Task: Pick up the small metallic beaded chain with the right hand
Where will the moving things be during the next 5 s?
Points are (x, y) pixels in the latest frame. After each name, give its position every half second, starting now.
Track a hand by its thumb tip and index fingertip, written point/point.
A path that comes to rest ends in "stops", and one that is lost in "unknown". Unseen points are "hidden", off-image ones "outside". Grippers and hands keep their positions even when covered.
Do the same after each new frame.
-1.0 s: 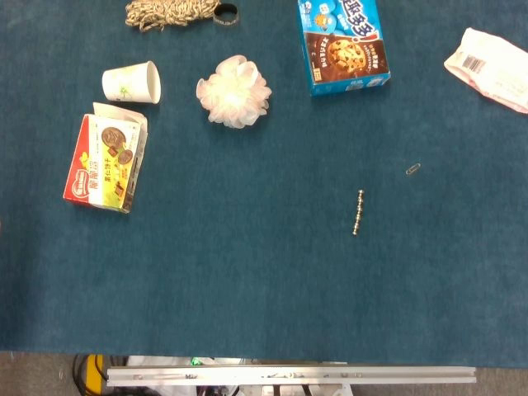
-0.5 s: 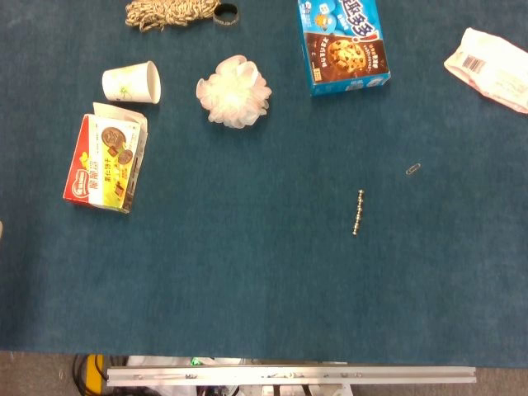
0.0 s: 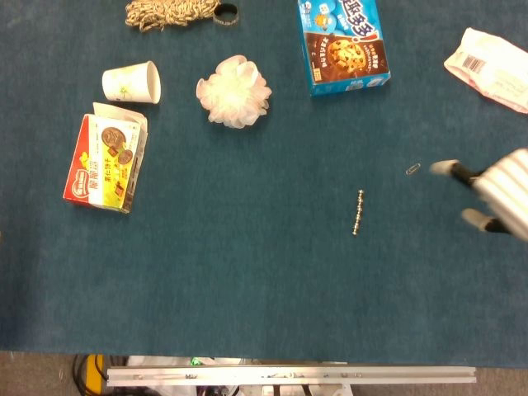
small metallic beaded chain: (358, 212) (358, 212) (358, 212) (358, 212) (358, 212) (358, 212) (358, 212) (357, 211) (356, 202) (376, 182) (403, 168)
right five-fingered robot hand: (464, 214)/(432, 168) (393, 220)/(361, 194) (376, 230)/(347, 215) (369, 232)/(346, 220) (364, 229)/(344, 219) (361, 229)/(346, 222) (359, 228)/(346, 223) (356, 226)/(348, 222) (355, 217)/(349, 213) (375, 200)/(370, 193) (400, 186)/(396, 178)

